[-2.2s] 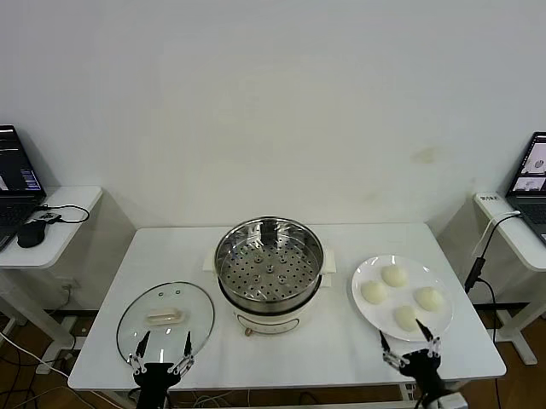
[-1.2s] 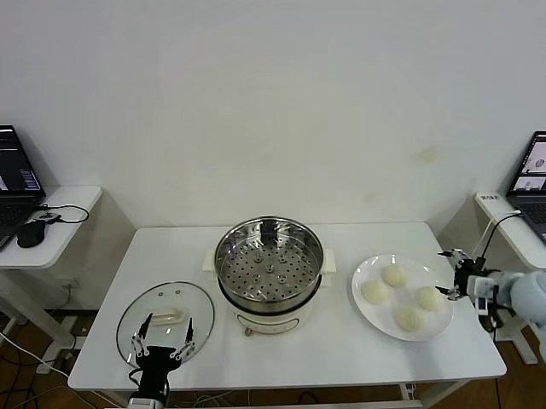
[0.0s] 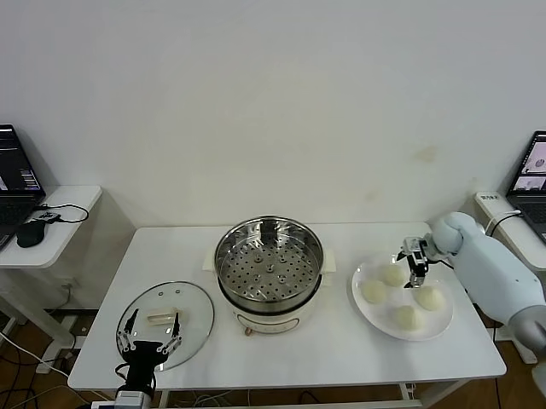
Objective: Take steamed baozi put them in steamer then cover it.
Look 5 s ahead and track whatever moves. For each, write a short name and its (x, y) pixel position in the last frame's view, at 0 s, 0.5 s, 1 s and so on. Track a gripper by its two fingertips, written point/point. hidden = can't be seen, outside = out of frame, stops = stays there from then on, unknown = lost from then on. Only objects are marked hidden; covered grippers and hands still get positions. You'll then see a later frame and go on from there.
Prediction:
white baozi: (394, 275) (394, 273) (394, 270) (359, 233) (321, 208) (276, 229) (266, 242) stops
robot's left gripper: (137, 310)/(176, 313) (136, 309)/(175, 312) (136, 306)/(176, 310) (137, 303)/(176, 307) (128, 301)/(168, 304) (122, 303)/(163, 305) stops
robot's right gripper: (398, 263)/(404, 289) (396, 269)/(400, 287) (397, 258)/(402, 276) (372, 211)/(378, 231) (304, 201)/(315, 220) (268, 225)/(285, 240) (259, 237)/(278, 248) (257, 226)/(283, 243) (314, 216)/(332, 245) (390, 258)/(401, 291) (401, 275)/(408, 306)

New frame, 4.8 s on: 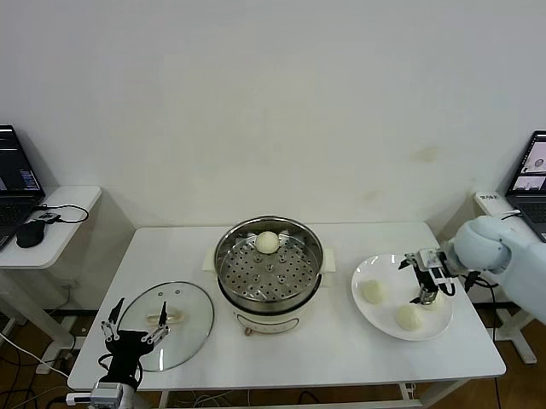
white baozi: (374, 291) (374, 291) (374, 291) (375, 289) (381, 273) (339, 235) (289, 230) (270, 242) (251, 254) (240, 261) (240, 261)
robot's left gripper: (122, 299)/(163, 302) (118, 300)/(159, 303) (116, 300)/(157, 303) (117, 301)/(158, 304) (121, 298)/(161, 301) (120, 297)/(160, 300) (111, 298)/(152, 301) (109, 297)/(151, 299) (110, 297)/(151, 299) (114, 294)/(155, 297) (114, 299)/(155, 302)
robot's right gripper: (402, 273)/(411, 304) (390, 276)/(396, 306) (376, 279)/(381, 306) (376, 284)/(380, 305) (381, 260)/(384, 281) (337, 216)/(339, 240) (270, 226)/(271, 249) (244, 245)/(245, 267) (246, 245)/(247, 274) (303, 230)/(310, 261) (378, 262)/(387, 295)

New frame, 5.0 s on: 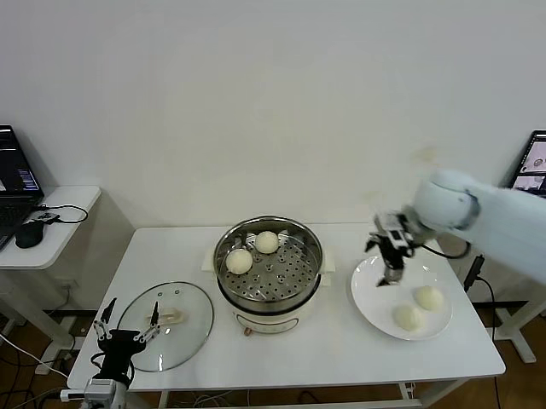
white baozi: (409, 318) (409, 318) (409, 318) (409, 317) (410, 306) (397, 270) (327, 247) (284, 249) (263, 274) (262, 280) (262, 282)
robot's left gripper: (114, 298)/(155, 302) (113, 302)/(153, 306) (108, 304)/(149, 307) (106, 304)/(148, 308) (108, 304)/(149, 307) (110, 301)/(151, 304) (103, 300)/(145, 303) (97, 300)/(140, 302) (95, 301)/(138, 302) (94, 302)/(136, 302) (91, 297)/(134, 298)
robot's right gripper: (374, 259)/(383, 292) (417, 296)/(426, 328) (417, 302)/(424, 334) (408, 306)/(413, 333) (411, 304)/(415, 327) (398, 252)/(402, 276) (323, 216)/(330, 241) (266, 250)/(282, 270) (253, 271)/(274, 287) (250, 269)/(278, 287) (293, 231)/(313, 258)

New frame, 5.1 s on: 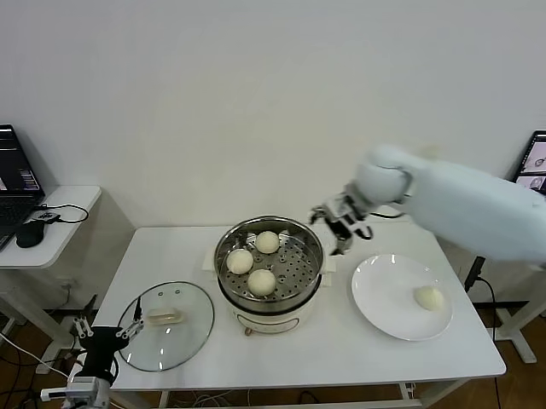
white baozi: (429, 298) (429, 298) (429, 298) (429, 298) (429, 298) (429, 293) (411, 258) (351, 232) (302, 239) (292, 253) (293, 261)
robot's right gripper: (318, 228)/(335, 258) (400, 256)/(410, 287) (437, 282)/(444, 313) (437, 284)/(442, 313) (430, 285)/(434, 311) (431, 286)/(435, 307) (421, 253)/(424, 274) (352, 215)/(354, 238) (299, 230)/(299, 253) (296, 247)/(296, 269) (299, 239)/(298, 268)

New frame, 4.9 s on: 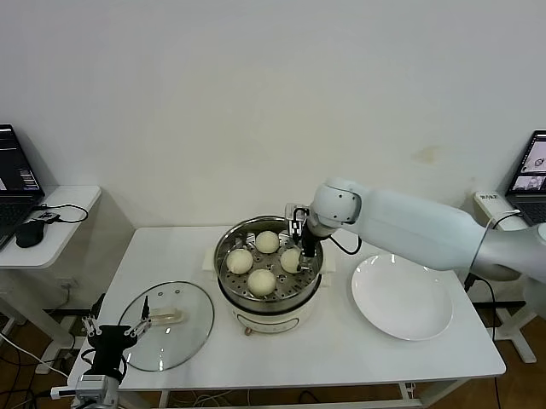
glass lid with cream handle: (165, 325) (165, 325) (165, 325) (165, 325) (165, 325) (165, 325) (165, 325) (165, 326) (161, 324) (150, 310) (160, 277)
robot's left gripper: (102, 294)/(145, 296) (103, 293)/(145, 295) (106, 296)/(148, 295) (115, 304)/(155, 306) (133, 303)/(158, 321) (154, 305)/(166, 325) (158, 291)/(166, 311) (160, 287)/(166, 304) (161, 294)/(163, 298) (141, 284)/(142, 285) (132, 239)/(134, 242)
robot's right gripper: (299, 244)/(298, 271) (294, 219)/(288, 250) (302, 204)/(280, 230) (366, 227)/(334, 241) (439, 281)/(401, 283) (465, 309)/(426, 307) (466, 320)/(426, 318) (463, 324)/(424, 322) (460, 324)/(421, 323) (452, 322)/(413, 322) (438, 323)/(400, 325)

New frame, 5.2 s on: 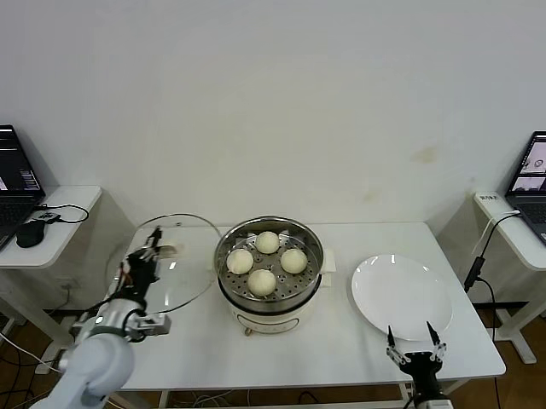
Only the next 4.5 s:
glass lid with cream handle: (165, 263) (209, 256) (253, 250) (268, 254) stops
robot's left gripper: (152, 230)/(154, 232) (213, 217)/(214, 220) (251, 216)/(251, 218) (266, 220)/(267, 222) (269, 224)/(269, 226) (269, 226)/(269, 228) (266, 223)/(268, 235) (238, 235)/(252, 260) (172, 280)/(210, 294) (147, 328)/(187, 329)
robot's right gripper: (431, 324)/(393, 326) (415, 323)/(379, 327) (411, 325)/(376, 331) (408, 327)/(373, 334) (406, 328)/(371, 335) (404, 329)/(370, 337) (400, 330)/(366, 338) (402, 330)/(368, 339) (404, 330)/(369, 338) (407, 341)/(371, 350)

